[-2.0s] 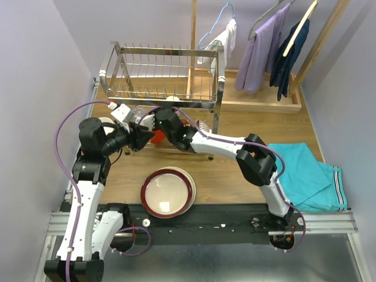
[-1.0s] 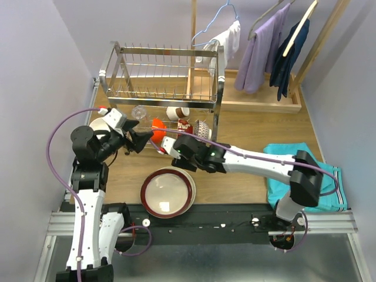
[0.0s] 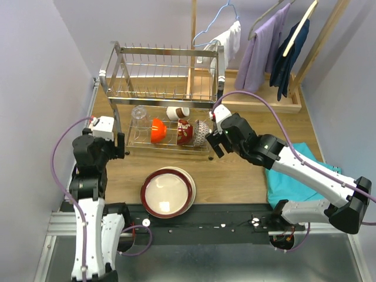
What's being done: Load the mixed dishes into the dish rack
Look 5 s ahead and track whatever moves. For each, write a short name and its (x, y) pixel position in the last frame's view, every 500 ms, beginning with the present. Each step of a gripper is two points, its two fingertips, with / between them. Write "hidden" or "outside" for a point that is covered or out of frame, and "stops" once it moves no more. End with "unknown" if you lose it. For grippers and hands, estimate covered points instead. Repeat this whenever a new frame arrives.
two-tier metal dish rack: (163, 99) (162, 98) (160, 96) (162, 98) (162, 98) (163, 99) (165, 100) (170, 102) (175, 103) (179, 102) (183, 101)
orange bowl: (158, 130) (156, 129) (155, 128) (157, 130) (157, 130) (157, 130) (159, 131) (163, 134) (167, 135) (171, 134) (173, 133)
clear drinking glass: (140, 116) (139, 115) (137, 114) (138, 116) (139, 117) (139, 118) (141, 118) (146, 120) (149, 121) (152, 121) (154, 120)
white cup with brown band: (177, 113) (177, 112) (176, 110) (176, 112) (177, 112) (177, 113) (179, 114) (184, 116) (187, 116) (189, 116) (191, 115)
dark red floral bowl: (184, 132) (183, 131) (181, 130) (183, 131) (184, 132) (184, 132) (185, 133) (190, 136) (194, 136) (197, 135) (200, 134)
black-and-white patterned bowl: (203, 133) (201, 132) (199, 132) (201, 133) (202, 133) (202, 133) (204, 134) (208, 137) (212, 138) (215, 136) (217, 135)
robot's left gripper: (101, 138)/(122, 141) (106, 126)/(125, 127) (114, 122)/(125, 123) (122, 129)/(131, 131) (108, 138)/(128, 146) (104, 131)/(123, 133) (113, 125)/(127, 127) (122, 126)/(126, 127) (135, 128)/(141, 131) (133, 138)/(145, 150) (104, 140)/(118, 151)
robot's right gripper: (217, 143)/(234, 131) (212, 131)/(231, 122) (208, 128)/(222, 121) (234, 126)/(236, 126) (240, 129)/(253, 127) (220, 130)/(232, 123) (207, 129)/(216, 121) (212, 127)/(213, 125) (227, 123)/(229, 122) (228, 122)/(237, 118) (234, 128)/(246, 121)

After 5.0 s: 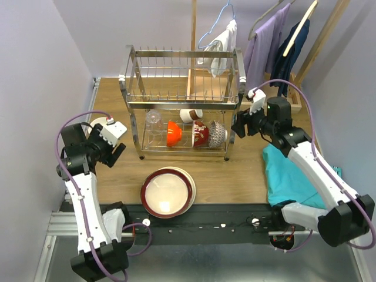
robot's left gripper: (106, 140)/(119, 152) (90, 126)/(102, 135) (101, 128)/(109, 137) (107, 132)/(115, 138) (112, 133)/(114, 134) (115, 110)/(122, 113) (122, 116)/(128, 118) (127, 124)/(133, 127) (125, 124)/(132, 127) (128, 126)/(135, 129) (129, 130)/(136, 133)
robot's right gripper: (233, 127)/(244, 120) (245, 135)/(258, 126) (252, 134)/(266, 125) (256, 144)/(272, 130) (248, 139)/(248, 139) (202, 147)/(202, 147) (184, 129)/(184, 129) (178, 115)/(178, 115) (191, 109)/(191, 109) (201, 109)/(201, 109) (209, 107)/(209, 107)

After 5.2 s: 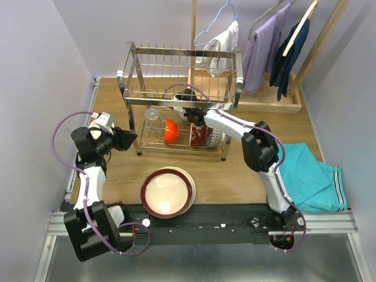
white cup with brown band: (188, 114) hidden hidden hidden hidden hidden hidden hidden (190, 106) stops
robot's left gripper: (129, 131)/(136, 134) (130, 132)/(137, 135) (130, 133)/(137, 136) (131, 133)/(138, 136) (132, 134)/(139, 136) (134, 134)/(141, 136) (135, 133)/(142, 136) (135, 131)/(142, 134) (133, 130)/(141, 133) (112, 118)/(123, 124) (92, 123)/(103, 126)
robot's right gripper: (205, 107)/(205, 107) (191, 103)/(191, 103) (186, 99)/(186, 99) (176, 100)/(176, 100) (172, 107)/(172, 107) (191, 98)/(191, 98) (189, 100)/(189, 100) (186, 108)/(186, 108) (185, 115)/(185, 115) (188, 135)/(188, 132) (201, 160)/(203, 148)

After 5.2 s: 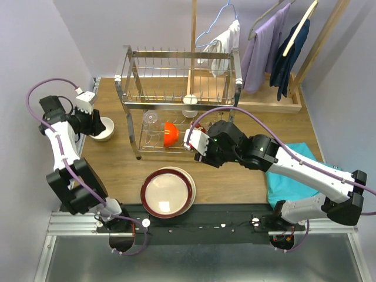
white bowl: (101, 129) (101, 129) (101, 129) (100, 129) (99, 128) (112, 109) (122, 113) (135, 121) (148, 127) (148, 123) (148, 117)
clear drinking glass: (152, 122) (152, 122) (152, 122) (152, 122) (152, 122) (152, 122) (152, 122) (157, 122) (163, 122) stops
robot's left gripper: (97, 124)/(105, 127) (101, 129)/(109, 133) (103, 131)/(110, 135) (108, 133)/(110, 135) (108, 135)/(108, 135) (122, 112)/(122, 112) (126, 118)/(126, 118) (134, 122)/(134, 122) (147, 133)/(147, 133) (142, 127)/(142, 127) (147, 123)/(147, 123)
robot's right gripper: (203, 159)/(205, 150) (205, 147)/(208, 137) (210, 142)/(214, 131) (210, 140)/(213, 130) (208, 136)/(211, 126) (213, 135)/(216, 126) (218, 134)/(220, 126) (223, 141)/(226, 132) (222, 143)/(225, 134) (220, 143)/(222, 135) (218, 144)/(220, 135)

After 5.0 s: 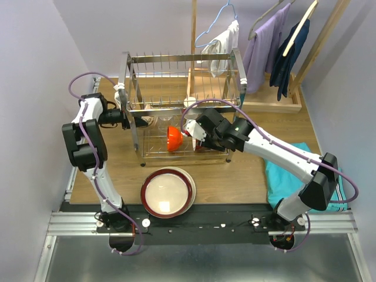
white bowl: (148, 116) (152, 115) (155, 114) (153, 114) (151, 115) (153, 116) (158, 116) stops
clear drinking glass: (166, 120) (169, 121) (173, 121) (173, 121) (173, 121) (175, 122) (179, 122) stops
robot's left gripper: (147, 122)/(147, 122) (150, 118)/(150, 118) (154, 120)/(154, 120) (154, 122)/(154, 122) (148, 122)/(148, 122) (139, 127)/(140, 128) (140, 126)/(141, 129) (130, 118)/(134, 126) (125, 98)/(129, 108) (126, 87)/(129, 94) (110, 88)/(123, 88)
robot's right gripper: (218, 144)/(220, 135) (217, 145)/(219, 136) (216, 145)/(219, 137) (217, 146)/(219, 138) (216, 147)/(219, 138) (216, 147)/(218, 139) (217, 150)/(219, 141) (218, 150)/(220, 141) (219, 146)/(221, 136) (221, 144)/(224, 134) (224, 147)/(227, 136)

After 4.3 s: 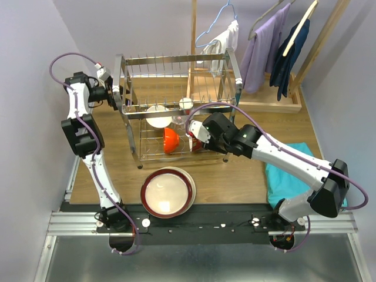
robot's left gripper: (129, 92)/(132, 101) (124, 84)/(130, 88) (106, 101)/(122, 105) (125, 115)/(133, 119) (132, 110)/(142, 113) (144, 112)/(144, 112) (147, 110)/(147, 110) (150, 108)/(150, 108) (150, 118)/(150, 118) (147, 122)/(147, 122) (144, 114)/(151, 116)
robot's right gripper: (219, 144)/(223, 134) (222, 146)/(226, 135) (226, 147)/(230, 135) (226, 149)/(229, 138) (228, 152)/(232, 140) (230, 153)/(233, 141) stops

